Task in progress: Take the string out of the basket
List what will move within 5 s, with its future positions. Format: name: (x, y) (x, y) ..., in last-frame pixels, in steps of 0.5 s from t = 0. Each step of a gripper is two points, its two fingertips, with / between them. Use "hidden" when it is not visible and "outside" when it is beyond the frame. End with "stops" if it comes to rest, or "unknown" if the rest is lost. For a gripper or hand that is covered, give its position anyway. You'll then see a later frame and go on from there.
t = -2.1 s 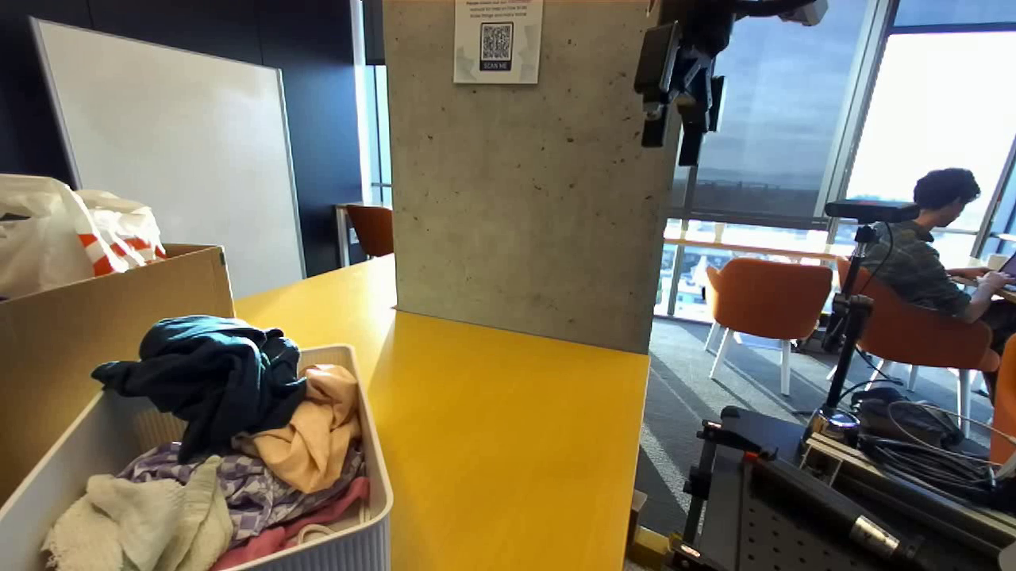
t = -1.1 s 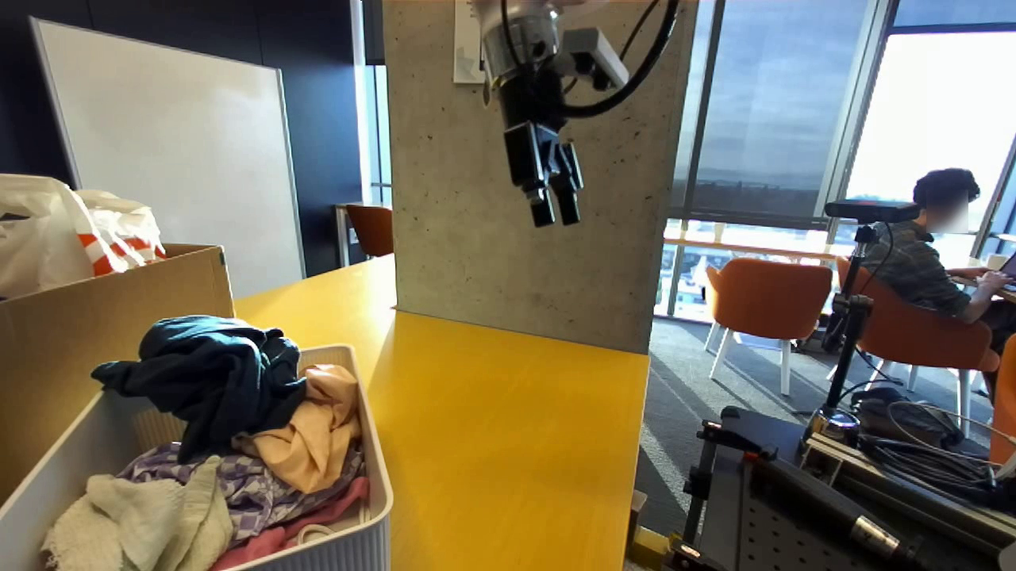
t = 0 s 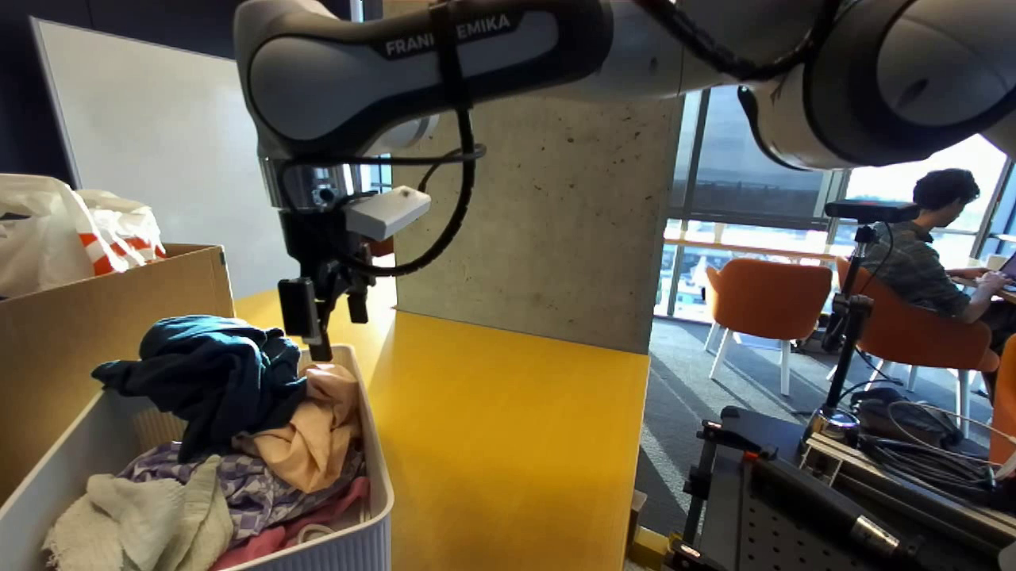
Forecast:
white string: (333, 525) (333, 525) (337, 523) (342, 520) (347, 517) (348, 519) (345, 522) (339, 525) (308, 527) (249, 504) (206, 436)
gripper: (362, 320)/(329, 355) (311, 391)/(282, 442) (322, 433)/(310, 486) (366, 451)/(368, 497) (373, 449)/(376, 493) (368, 460)/(372, 505) (345, 509)/(349, 547) (333, 533)/(334, 541) (296, 535)/(296, 542) (221, 448)/(219, 456) (181, 347)/(175, 354)

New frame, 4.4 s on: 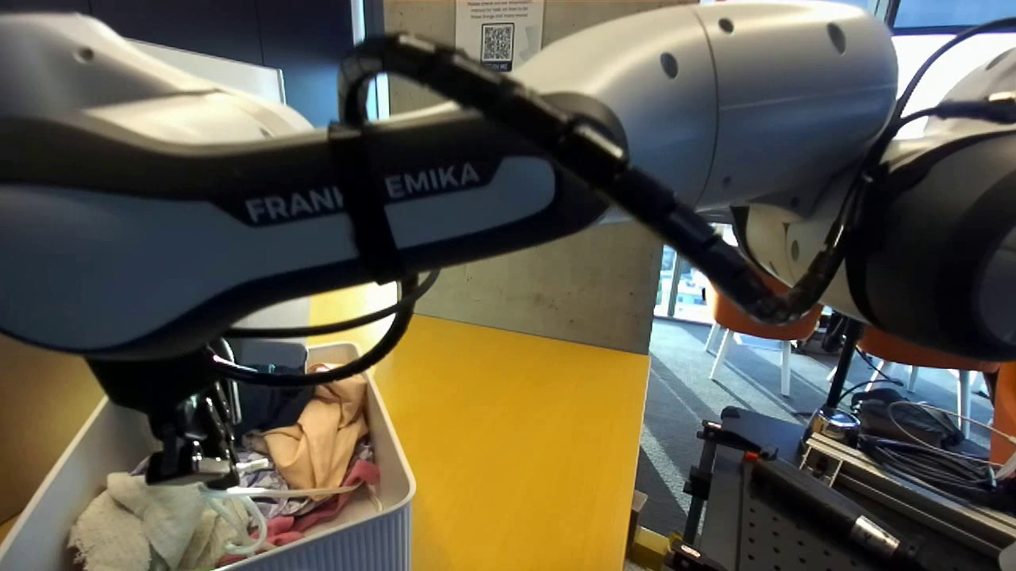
white string: (257, 517) (214, 450) (196, 384) (216, 337) (240, 319) (265, 309) (294, 330) (324, 352) (350, 379) (366, 415) (381, 423)
gripper: (233, 471)/(231, 479) (189, 366)/(184, 374) (170, 268)/(162, 274) (202, 188)/(192, 192) (236, 159)/(224, 160) (265, 149)/(254, 148) (313, 172)/(303, 171) (353, 208)/(346, 206) (369, 263)/(363, 262) (408, 334)/(403, 333) (453, 384)/(449, 383)

